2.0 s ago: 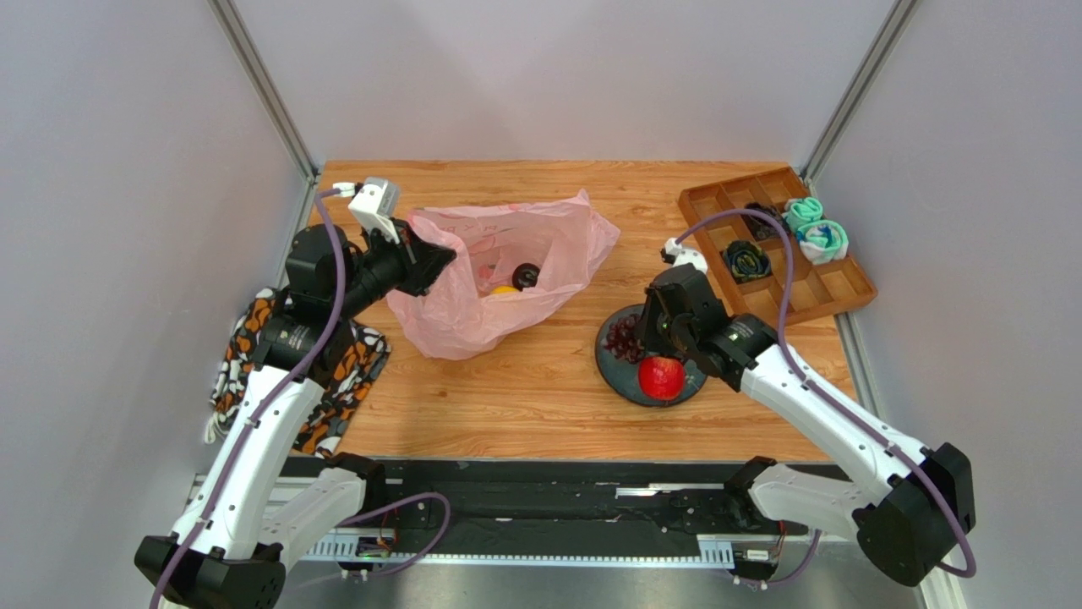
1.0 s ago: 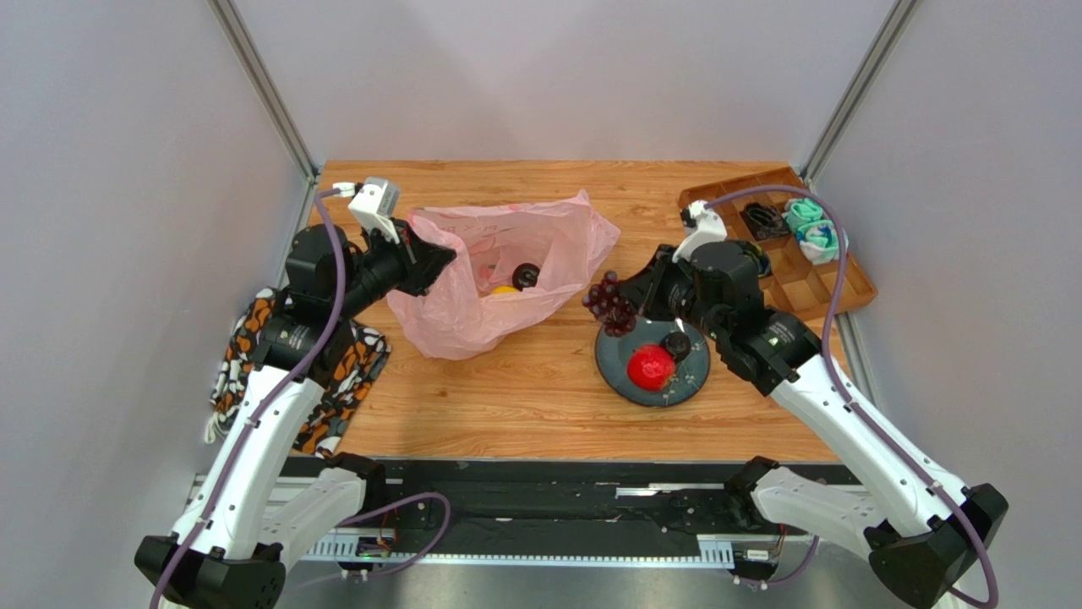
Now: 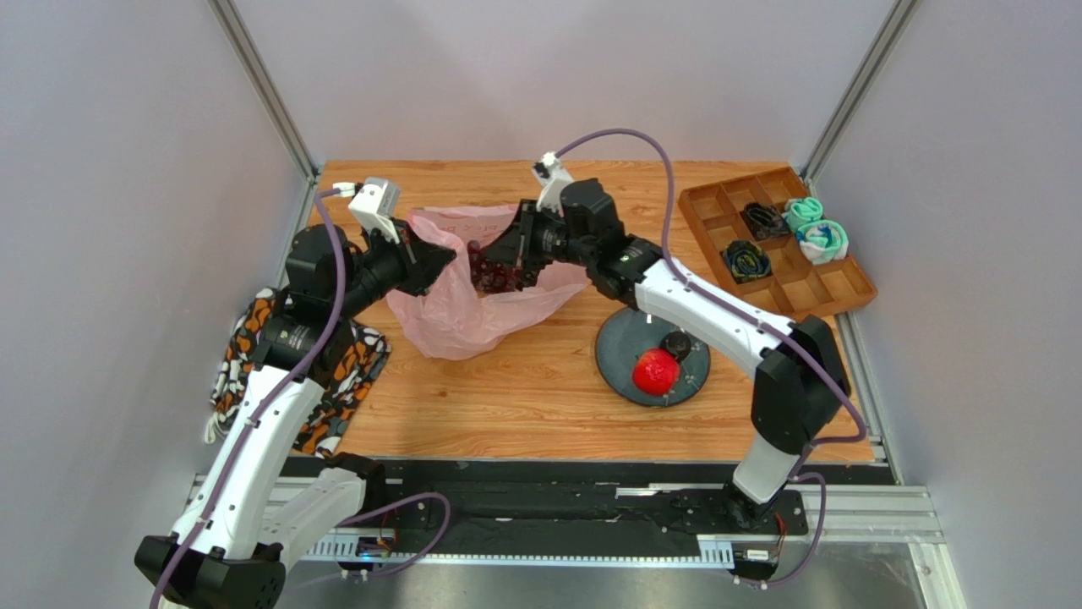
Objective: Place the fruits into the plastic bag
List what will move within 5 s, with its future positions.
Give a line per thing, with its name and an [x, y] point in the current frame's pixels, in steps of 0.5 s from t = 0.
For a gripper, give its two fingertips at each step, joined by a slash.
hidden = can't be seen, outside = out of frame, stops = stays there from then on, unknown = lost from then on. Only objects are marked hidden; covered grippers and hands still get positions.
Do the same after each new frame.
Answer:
robot's right gripper: [484, 252]/[485, 252] [434, 271]/[435, 271] [453, 300]/[454, 300] [446, 300]/[467, 298] [449, 297]/[473, 294] [491, 267]/[521, 263] [594, 297]/[636, 295] [659, 321]/[700, 331] [658, 335]/[696, 346] [665, 340]/[689, 347] [670, 339]/[692, 345]

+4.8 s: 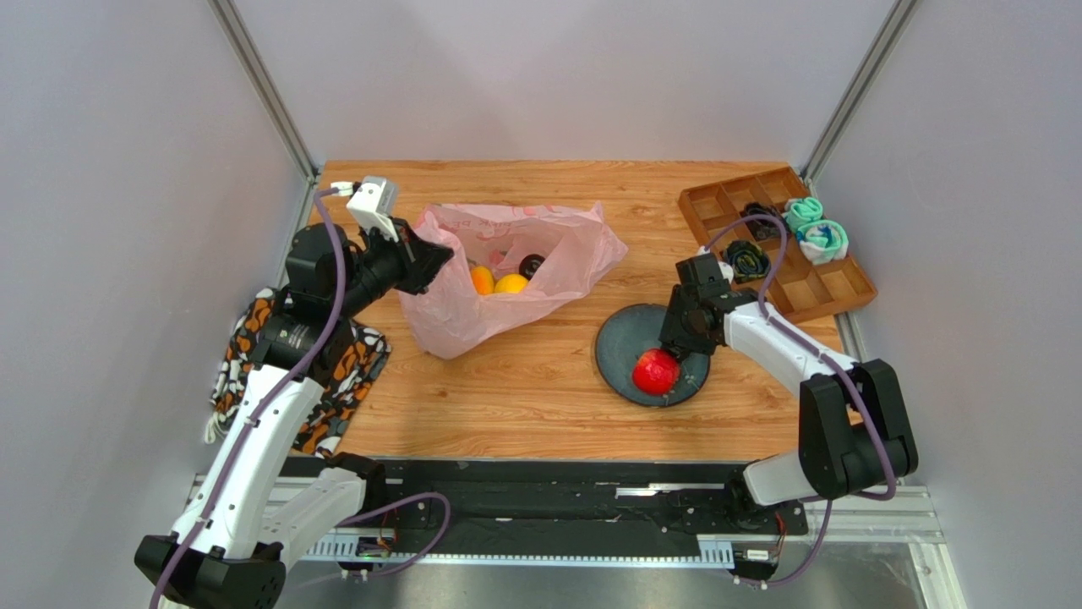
small black fruit: [676, 345] [670, 311] hidden hidden hidden hidden hidden hidden hidden hidden hidden
robot's right gripper: [667, 340]/[689, 346] [658, 295]/[681, 302] [573, 265]/[597, 266] [506, 253]/[528, 251] [486, 308]/[506, 303] [494, 328]/[514, 321] [489, 330]/[520, 319] [483, 315]/[513, 305] [538, 274]/[578, 265] [624, 335]/[671, 341] [631, 351]/[678, 363]

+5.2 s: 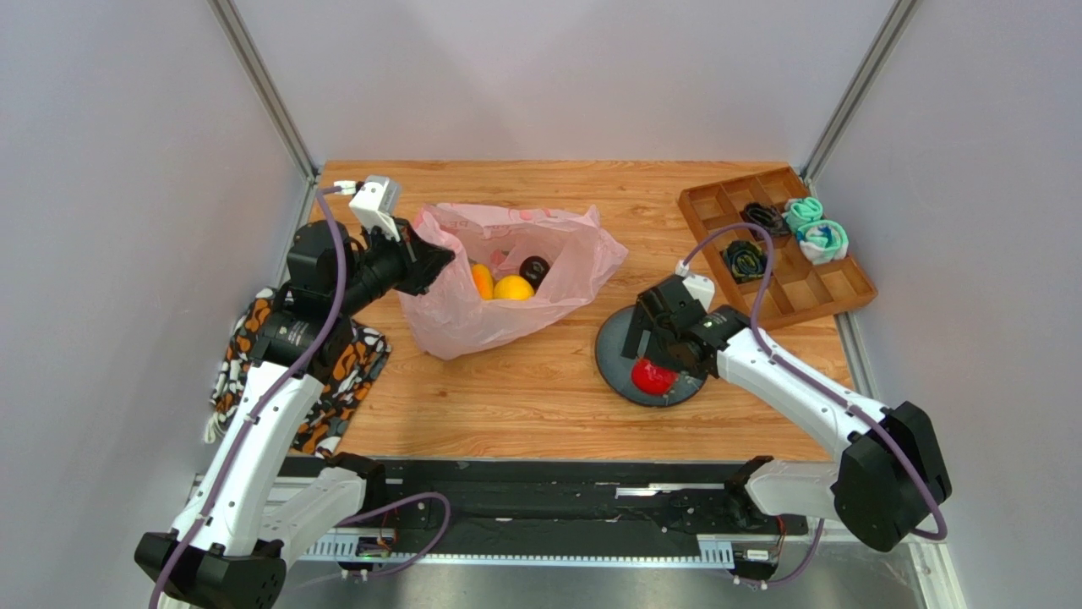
red apple: [656, 372] [656, 372] [659, 372] [651, 354] [565, 276] [519, 273] [513, 308] [522, 315] [524, 313] [526, 311] hidden
robot's right gripper: [632, 353]/[680, 366] [636, 365]/[683, 379] [641, 366]/[680, 377] [631, 350]/[670, 357] [544, 275]/[582, 271] [497, 280]/[533, 272] [496, 327]/[530, 315] [506, 341]/[540, 329] [500, 335]/[543, 320] [502, 298]/[544, 282] [572, 275]/[619, 263]

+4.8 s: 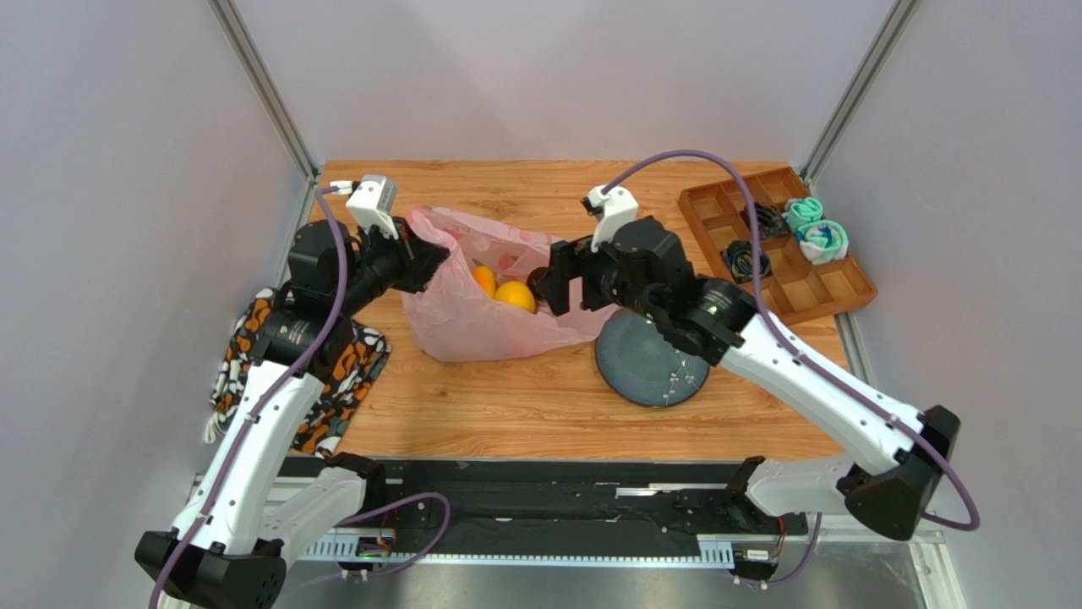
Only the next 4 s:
pink plastic bag: [500, 288] [500, 288] [499, 283] [509, 240] [510, 268] [508, 280] stops
glossy dark plum: [543, 283] [543, 283] [543, 283] [589, 273] hidden hidden hidden hidden hidden
round yellow fruit: [514, 299] [514, 299] [516, 298] [560, 294] stops
orange fruit: [482, 281] [482, 281] [482, 281] hidden [533, 304] stops
robot's left gripper: [447, 249]/[447, 249] [447, 250]/[447, 250] [446, 244]/[446, 244] [414, 169]/[414, 169] [449, 219]/[449, 219] [412, 208]/[454, 212] [355, 216]/[406, 213] [336, 260]/[390, 263] [338, 267]/[392, 269]
robot's right gripper: [540, 285]/[584, 269] [588, 311]/[632, 299] [591, 282]/[591, 282] [574, 157]/[574, 157] [577, 235]/[577, 234] [561, 229]/[603, 214] [640, 212]/[688, 212] [715, 267]/[768, 275] [721, 273]/[774, 283]

